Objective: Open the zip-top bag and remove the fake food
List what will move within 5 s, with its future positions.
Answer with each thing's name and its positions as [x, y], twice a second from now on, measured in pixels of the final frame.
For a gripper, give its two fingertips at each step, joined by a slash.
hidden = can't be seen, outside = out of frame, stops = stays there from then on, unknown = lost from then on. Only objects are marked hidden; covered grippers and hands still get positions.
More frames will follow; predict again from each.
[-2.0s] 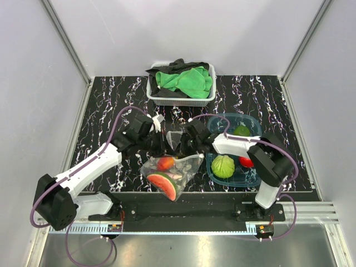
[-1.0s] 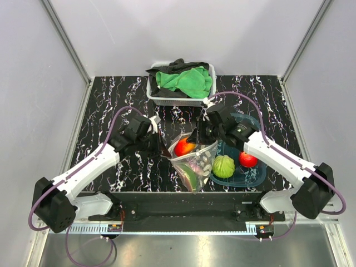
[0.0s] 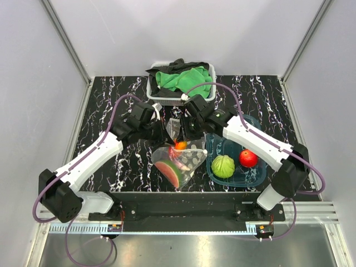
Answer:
clear polka-dot zip-top bag: [179, 155] [174, 153] [172, 153] [172, 154] [173, 154] [173, 154] [173, 155] [174, 157] [176, 162] [174, 167] [173, 171]
red-orange fake mango: [180, 145] [204, 130] [227, 133] [225, 142] [220, 145] stops
purple fake eggplant: [179, 163] [173, 162] [172, 162] [172, 162] [173, 162] [173, 162] [173, 164] [174, 165] [175, 165] [171, 167] [169, 169]
fake watermelon slice: [169, 172] [165, 173] [164, 173] [164, 173] [164, 173] [164, 173] [164, 174] [164, 176] [165, 176] [161, 179] [159, 181]
robot's left gripper: [174, 144]/[174, 144] [164, 146]/[164, 146] [162, 145]/[162, 145] [163, 145]/[163, 145] [164, 146]/[164, 146] [164, 146]/[164, 146] [165, 147]/[165, 147] [168, 148]/[168, 148] [175, 149]/[175, 149] [176, 152]/[176, 152] [175, 156]/[175, 156]
robot's right gripper: [180, 141]/[184, 140] [213, 122]/[217, 123] [233, 129]/[237, 131] [230, 136]/[234, 138] [226, 135]/[241, 141] [227, 123]/[246, 128] [187, 126]/[203, 124] [176, 147]/[179, 147] [180, 167]/[184, 167] [178, 173]/[187, 171] [175, 178]/[181, 177]

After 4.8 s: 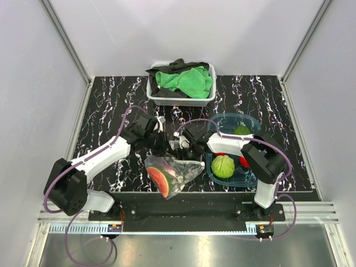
clear polka-dot zip-top bag: [174, 170] [173, 171] [172, 168] [171, 163] [164, 152] [160, 149] [160, 149] [162, 150] [165, 150] [169, 151] [171, 158]
purple fake eggplant: [169, 169] [168, 169] [168, 163] [174, 152] [183, 153] [207, 147] [233, 140] [228, 141] stops
fake watermelon slice: [160, 180] [159, 182] [159, 175] [154, 164] [149, 159] [146, 159] [146, 160] [148, 161] [151, 160] [156, 162] [161, 171]
robot's left gripper: [175, 155]/[175, 155] [175, 158]/[175, 158] [175, 155]/[175, 155] [173, 155]/[173, 155] [165, 144]/[165, 144] [160, 141]/[160, 141] [161, 140]/[161, 140] [163, 142]/[163, 142] [168, 140]/[168, 140] [174, 138]/[174, 138] [182, 137]/[182, 137]
robot's right gripper: [176, 176]/[182, 175] [174, 180]/[179, 180] [175, 175]/[175, 175] [180, 159]/[180, 159] [194, 170]/[194, 170] [213, 163]/[213, 163] [234, 155]/[234, 155] [224, 151]/[236, 154] [182, 145]/[184, 145] [171, 146]/[173, 146] [169, 157]/[176, 160]

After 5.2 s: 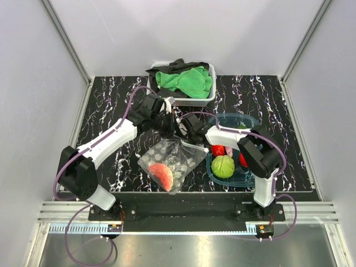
clear polka-dot zip-top bag: [172, 161] [169, 166] [166, 172] [161, 176] [164, 167] [165, 156] [169, 156] [178, 152] [175, 156] [167, 161] [171, 154]
fake watermelon slice: [162, 175] [157, 175] [153, 182] [148, 182] [150, 176] [153, 158] [157, 158] [171, 156] [171, 160] [159, 162] [161, 157]
robot's left gripper: [184, 137]/[184, 137] [183, 141]/[183, 141] [179, 147]/[179, 147] [175, 152]/[175, 152] [172, 149]/[172, 149] [176, 129]/[176, 129] [184, 135]/[184, 135] [181, 131]/[181, 131] [172, 141]/[172, 141] [166, 149]/[166, 149] [170, 139]/[170, 139]
robot's right gripper: [164, 159]/[173, 162] [164, 171]/[174, 174] [156, 172]/[165, 177] [154, 178]/[155, 179] [164, 167]/[164, 167] [166, 161]/[171, 162] [165, 157]/[173, 160] [172, 149]/[184, 151] [170, 154]/[183, 154] [163, 160]/[177, 161] [168, 154]/[181, 156]

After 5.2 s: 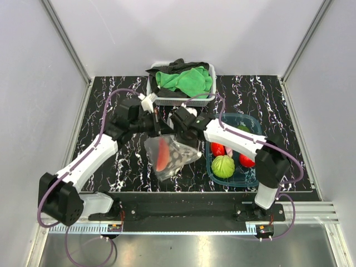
clear polka-dot zip-top bag: [172, 151] [183, 145] [181, 148] [182, 151] [180, 150] [180, 149] [179, 148] [175, 153] [171, 159] stops
fake watermelon slice: [162, 155] [179, 149] [179, 151] [177, 152] [176, 152] [175, 152] [174, 150] [168, 156] [161, 163] [158, 167] [158, 168]
robot's left gripper: [175, 132]/[175, 132] [176, 130]/[176, 130] [167, 143]/[167, 143] [166, 146]/[166, 146] [165, 142]/[168, 141] [169, 142]/[169, 142] [169, 143]/[169, 143] [173, 140]/[173, 140] [175, 141]/[175, 141] [162, 137]/[173, 135] [151, 169]/[151, 169]
robot's right gripper: [172, 145]/[187, 146] [178, 141]/[193, 141] [169, 146]/[185, 146] [171, 150]/[182, 149] [170, 147]/[183, 147] [171, 148]/[184, 148] [172, 147]/[182, 147] [169, 150]/[178, 150] [164, 156]/[175, 157] [163, 159]/[174, 161] [163, 160]/[174, 162]

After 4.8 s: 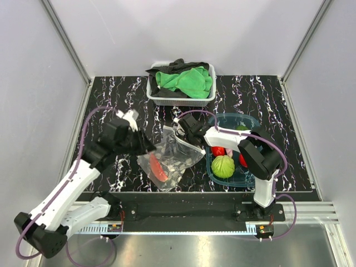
clear polka-dot zip-top bag: [170, 159] [172, 159] [175, 158] [175, 159] [173, 160] [174, 158] [175, 157] [185, 153] [188, 152] [192, 155] [196, 150]
fake watermelon slice: [157, 167] [159, 168] [165, 167] [166, 163] [169, 161] [172, 158] [178, 154] [184, 149] [183, 148] [182, 136] [178, 121]
robot's left gripper: [153, 149]/[156, 148] [156, 166]/[156, 166] [162, 163]/[162, 163] [157, 158]/[164, 155] [165, 137]/[178, 130] [173, 135]/[178, 132] [171, 136]/[171, 136] [168, 137]/[168, 137] [168, 136]/[168, 136] [170, 134]/[170, 134] [169, 139]/[169, 139]
robot's right gripper: [163, 159]/[174, 161] [162, 160]/[173, 162] [164, 162]/[171, 163] [167, 161]/[168, 161] [172, 159]/[172, 159] [173, 157]/[173, 157] [180, 152]/[180, 152] [187, 147]/[187, 147] [185, 145]/[185, 145] [184, 136]/[184, 136] [185, 120]/[185, 120]

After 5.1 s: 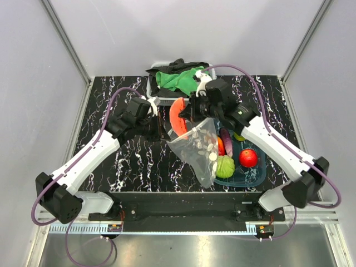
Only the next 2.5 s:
clear polka-dot zip-top bag: [197, 149] [190, 149] [158, 149] [163, 147] [170, 138] [169, 143]
fake watermelon slice: [177, 118] [163, 106] [181, 107] [225, 145] [241, 152] [234, 151]
robot's left gripper: [169, 138]/[169, 138] [169, 135]/[169, 135] [159, 129]/[159, 129] [155, 125]/[162, 125] [149, 125]/[166, 124] [166, 136]/[184, 136]
robot's right gripper: [182, 115]/[182, 115] [163, 103]/[163, 103] [195, 99]/[195, 99] [231, 145]/[231, 145] [242, 147]/[244, 147] [226, 138]/[246, 139]

